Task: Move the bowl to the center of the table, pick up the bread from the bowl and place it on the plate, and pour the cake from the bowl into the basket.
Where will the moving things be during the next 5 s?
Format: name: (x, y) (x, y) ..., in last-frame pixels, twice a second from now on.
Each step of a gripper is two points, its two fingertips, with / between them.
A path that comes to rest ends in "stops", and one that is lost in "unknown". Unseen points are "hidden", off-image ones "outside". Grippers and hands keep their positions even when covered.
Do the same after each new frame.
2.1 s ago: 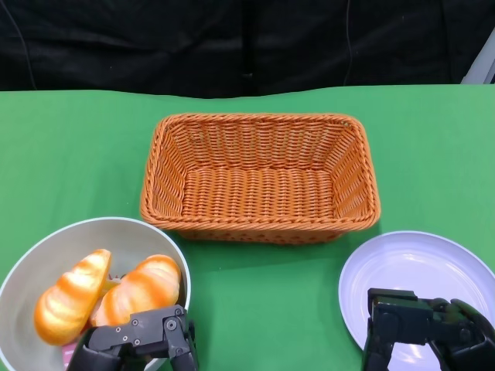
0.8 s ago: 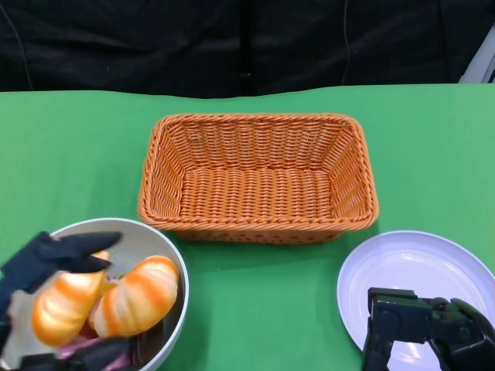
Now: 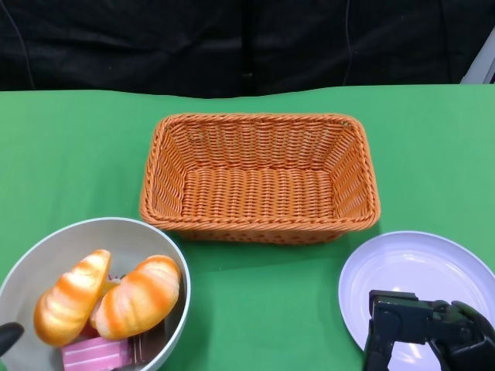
pale green bowl: (94, 303) (94, 303) (115, 304) (142, 305) (171, 305) (209, 306) (246, 307) (257, 307) stops
plump croissant: (136, 298) (136, 298) (158, 302) (184, 307) (213, 311) (250, 315) (287, 319) (294, 317) (295, 314) (299, 292) (341, 248)
golden croissant: (72, 298) (72, 298) (94, 298) (121, 298) (150, 298) (187, 298) (224, 297) (234, 296) (233, 292) (230, 290) (227, 292)
magenta-pink cake slice: (95, 357) (95, 357) (114, 358) (138, 358) (164, 359) (197, 358) (229, 357) (239, 357) stops
salmon striped cake slice: (99, 322) (99, 322) (119, 323) (143, 323) (170, 324) (205, 323) (240, 323) (250, 323) stops
yellow striped cake slice: (120, 296) (120, 296) (141, 297) (168, 298) (195, 299) (229, 300) (262, 301) (272, 301) stops
chocolate cake slice: (145, 346) (145, 346) (165, 348) (190, 351) (216, 353) (249, 354) (281, 355) (291, 355) (292, 352) stops
left gripper: (8, 369)/(22, 328) outside outside outside (92, 365)/(82, 295) (128, 356)/(118, 288) (164, 346)/(154, 280) (170, 332)/(165, 278) (164, 312)/(165, 275) (166, 314)/(164, 280) (167, 318)/(163, 288)
right gripper: (395, 369)/(372, 369) (397, 369)/(373, 369) (398, 369)/(375, 369) (399, 369)/(377, 369) (391, 369)/(368, 363) (344, 369)/(315, 323) (297, 368)/(263, 284) (288, 368)/(244, 295) (300, 356)/(264, 305) (308, 324)/(284, 299) (351, 283)/(330, 260)

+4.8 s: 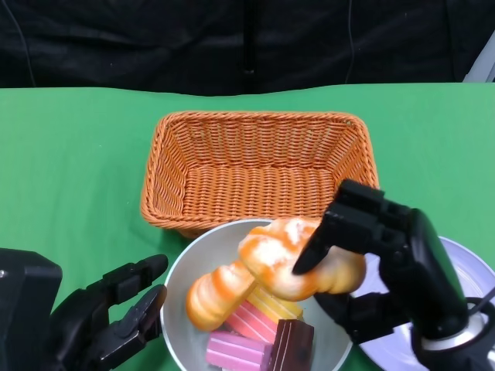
pale green bowl: (258, 305) (258, 305) (261, 307) (262, 307) (264, 307) (264, 307) (271, 308) (283, 308) (283, 308) (282, 299) (280, 300)
plump croissant: (302, 259) (401, 232) (439, 265) (434, 287) (429, 309) (428, 314) stops
golden croissant: (227, 292) (227, 292) (230, 292) (232, 292) (233, 292) (234, 292) (240, 293) (250, 296) (248, 293) (271, 274) (325, 246)
magenta-pink cake slice: (238, 354) (238, 354) (241, 354) (242, 354) (243, 354) (243, 354) (250, 355) (261, 358) (260, 356) (254, 346) (254, 346)
salmon striped cake slice: (252, 321) (252, 321) (255, 322) (256, 322) (257, 322) (257, 322) (264, 323) (274, 326) (272, 323) (270, 315) (269, 316)
yellow striped cake slice: (275, 301) (275, 301) (278, 302) (279, 303) (280, 303) (280, 303) (286, 304) (295, 306) (295, 304) (296, 298) (296, 299)
chocolate cake slice: (292, 349) (292, 349) (294, 350) (295, 350) (296, 351) (296, 351) (303, 353) (315, 354) (314, 353) (307, 350) (306, 350)
left gripper: (167, 317)/(164, 287) (167, 318)/(162, 289) (170, 315)/(164, 288) (171, 315)/(165, 288) (172, 315)/(167, 288) (173, 317)/(170, 290) (181, 318)/(178, 294) (192, 321)/(189, 298) (184, 315)/(189, 298) (186, 313)/(191, 294) (187, 313)/(187, 295)
right gripper: (316, 294)/(295, 272) (405, 267)/(384, 242) (439, 287)/(415, 264) (420, 313)/(390, 253) (401, 339)/(365, 242) (342, 334)/(303, 207) (292, 328)/(250, 220) (270, 326)/(229, 240) (249, 313)/(218, 269) (260, 294)/(246, 277) (321, 264)/(304, 247)

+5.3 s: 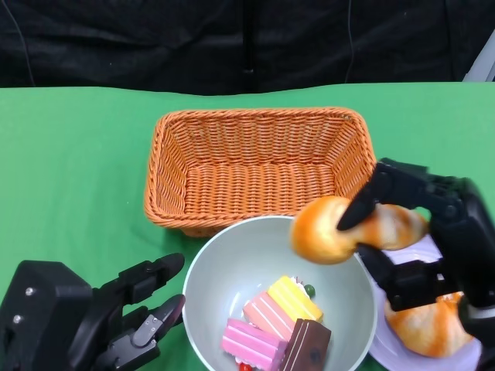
plump croissant: (428, 314) (428, 314) (428, 314) (415, 295) (407, 282) stops
golden croissant: (357, 230) (416, 231) (444, 245) (427, 255) (416, 244) (419, 229) (422, 240) (423, 263) (423, 286) (424, 310) (424, 319)
lavender plate: (437, 307) (437, 307) (436, 306) (420, 291) (409, 280) stops
left gripper: (188, 313)/(184, 296) (185, 309)/(176, 294) (185, 309)/(176, 293) (187, 315)/(178, 298) (178, 316)/(174, 264) (165, 325)/(168, 238) (165, 336)/(170, 242) (167, 340)/(173, 245) (169, 341)/(174, 246) (170, 342)/(176, 246) (162, 353)/(183, 253)
right gripper: (357, 246)/(339, 228) (410, 252)/(391, 237) (435, 267)/(419, 262) (418, 295)/(394, 256) (408, 329)/(378, 233) (406, 334)/(380, 214) (410, 326)/(386, 244) (413, 326)/(390, 264) (413, 327)/(389, 261) (414, 329)/(388, 259) (408, 328)/(383, 246)

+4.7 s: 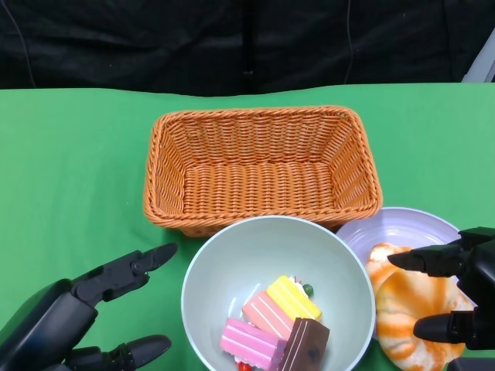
pale green bowl: (278, 300) (278, 300) (278, 300) (278, 300) (268, 298) (258, 307) (256, 300) (259, 238) (259, 186) (270, 160) (275, 129)
magenta-pink cake slice: (252, 346) (252, 346) (252, 346) (252, 346) (251, 347) (242, 358) (242, 354) (250, 303) hidden hidden hidden
salmon striped cake slice: (267, 316) (267, 316) (267, 316) (267, 316) (264, 313) (251, 325) (249, 320) (257, 266) hidden hidden hidden
yellow striped cake slice: (294, 298) (294, 298) (294, 298) (294, 298) (288, 292) (273, 301) (271, 294) (275, 231) (264, 194) hidden hidden
chocolate cake slice: (304, 349) (304, 349) (304, 349) (304, 349) (301, 344) (295, 349) (300, 339) (309, 265) (301, 191) hidden hidden
left gripper: (171, 342)/(176, 247) (155, 360)/(187, 258) (161, 351)/(239, 285) (173, 357)/(242, 326) (182, 350)/(218, 347) (183, 359)/(209, 358) (180, 361)/(206, 351) (185, 316)/(206, 295) (212, 255)/(225, 214) (236, 207)/(235, 160) (241, 156)/(229, 117)
right gripper: (414, 329)/(387, 258) (403, 327)/(380, 238) (400, 314)/(391, 209) (413, 279)/(405, 216) (414, 281)/(412, 217) (423, 279)/(426, 216) (420, 283)/(422, 224) (399, 298)/(396, 249) (394, 311)/(388, 262) (389, 320)/(381, 271) (381, 326)/(373, 278)

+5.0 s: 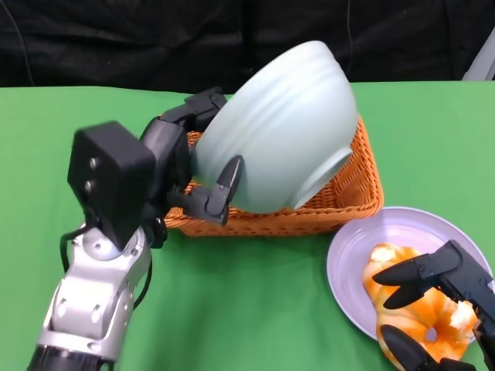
pale green bowl: (275, 129) (260, 112) (232, 113) (234, 119) (226, 124) (229, 120) (237, 137) (241, 186) (239, 240) (231, 289) (217, 290)
yellow striped cake slice: hidden hidden hidden hidden hidden (252, 193) hidden hidden hidden (244, 185) (244, 185)
left gripper: (241, 156)/(229, 117) (208, 117)/(207, 99) (174, 107)/(189, 104) (175, 112)/(191, 110) (167, 115)/(185, 116) (177, 108)/(184, 106) (200, 159)/(187, 127) (201, 243)/(207, 209) (192, 316)/(214, 294) (174, 367)/(193, 362) (176, 369)/(210, 359)
right gripper: (381, 326)/(373, 278) (376, 328)/(367, 280) (375, 328)/(365, 278) (375, 328)/(364, 279) (374, 327)/(364, 277) (374, 326)/(364, 277) (375, 324)/(365, 275) (377, 321)/(367, 273) stops

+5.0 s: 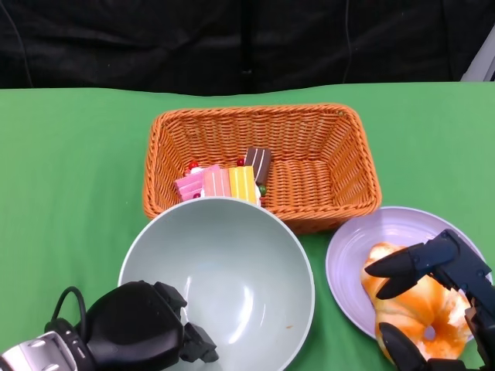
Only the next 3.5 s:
pale green bowl: (217, 290) (229, 265) (230, 260) (231, 254) (232, 250) stops
magenta-pink cake slice: (199, 183) (203, 161) (202, 156) (200, 151) stops
salmon striped cake slice: (217, 186) (218, 165) (216, 161) (215, 157) stops
yellow striped cake slice: (244, 185) (245, 165) (243, 160) (241, 156) stops
chocolate cake slice: (257, 165) (261, 149) (260, 146) (260, 143) stops
orange wicker basket: (262, 170) (261, 151) (259, 148) (256, 144) stops
left gripper: (176, 369)/(210, 359) (176, 334)/(213, 315) (188, 347)/(233, 298) (200, 360)/(252, 281) (211, 362)/(266, 278) (216, 335)/(247, 332) (189, 369)/(209, 369) (172, 369)/(192, 369)
right gripper: (380, 324)/(365, 270) (373, 323)/(360, 269) (369, 323)/(357, 268) (366, 324)/(355, 266) (361, 326)/(349, 269) (350, 335)/(332, 292) (361, 346)/(335, 336) (387, 369)/(365, 369)

